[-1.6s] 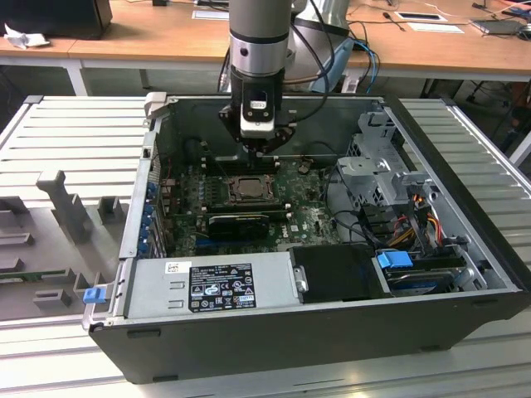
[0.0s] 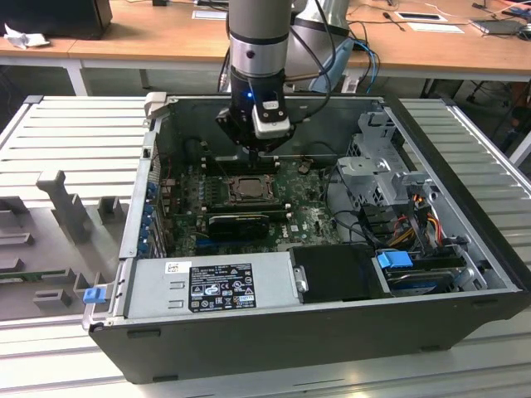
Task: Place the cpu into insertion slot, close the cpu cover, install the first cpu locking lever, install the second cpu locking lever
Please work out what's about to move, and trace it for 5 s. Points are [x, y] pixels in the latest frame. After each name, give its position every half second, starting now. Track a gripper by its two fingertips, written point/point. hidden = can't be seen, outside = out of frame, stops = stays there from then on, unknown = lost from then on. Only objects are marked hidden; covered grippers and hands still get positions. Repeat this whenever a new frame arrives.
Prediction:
gripper: [255, 166]/[254, 166] [254, 166]/[254, 166] [254, 166]/[254, 166] [253, 166]/[253, 166] [253, 166]/[252, 166] [245, 166]/[244, 166] [237, 167]/[236, 167] [227, 168]/[227, 168] [219, 169]/[218, 169] [209, 168]/[209, 168] [207, 166]/[207, 166]

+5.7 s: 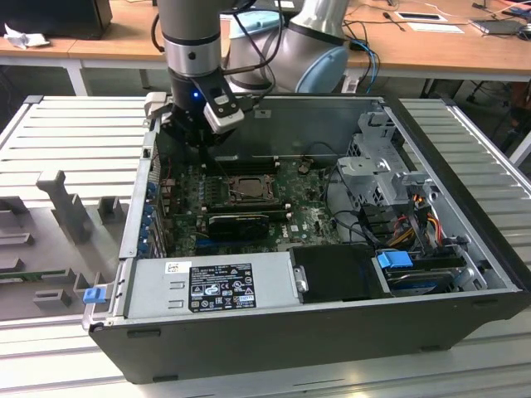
first metal cpu locking lever: [221, 167] [222, 167] [223, 167] [224, 167] [226, 167] [227, 166] [228, 166] [229, 166] [241, 168] [246, 169] [246, 169]
gripper: [205, 162]/[205, 162] [206, 160]/[206, 160] [211, 160]/[211, 160] [214, 160]/[214, 160] [217, 160]/[216, 160] [220, 160]/[220, 160] [222, 160]/[222, 160] [225, 160]/[225, 160] [227, 160]/[226, 160] [229, 160]/[229, 160] [231, 160]/[231, 160]

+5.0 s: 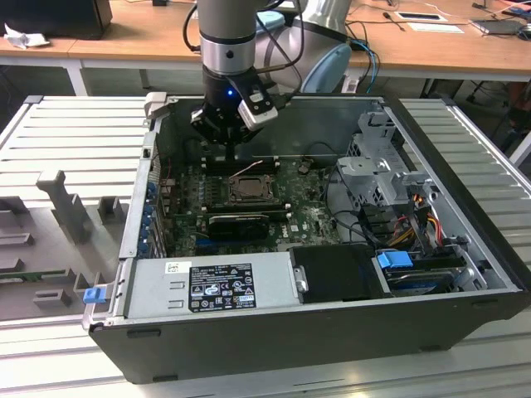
gripper: [231, 160]/[231, 160] [233, 160]/[233, 160] [234, 160]/[234, 160] [236, 159]/[236, 159] [238, 159]/[238, 159] [240, 160]/[239, 160] [242, 162]/[242, 162] [245, 164]/[245, 164] [250, 165]/[249, 165] [251, 166]/[251, 166] [254, 167]/[254, 167]

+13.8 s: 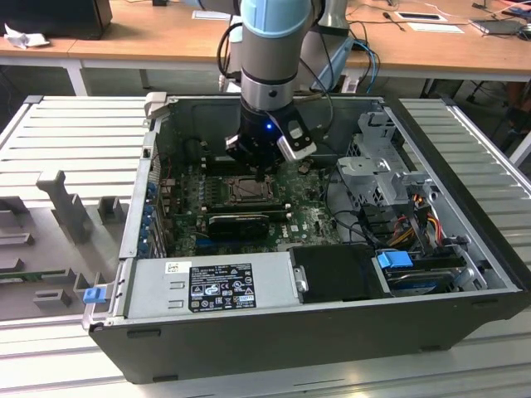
gripper: [260, 180]/[260, 180] [260, 183]/[260, 183] [261, 178]/[260, 178] [261, 177]/[261, 177] [262, 181]/[261, 181] [262, 185]/[262, 185] [262, 189]/[262, 189] [262, 191]/[262, 191] [259, 191]/[259, 191] stops

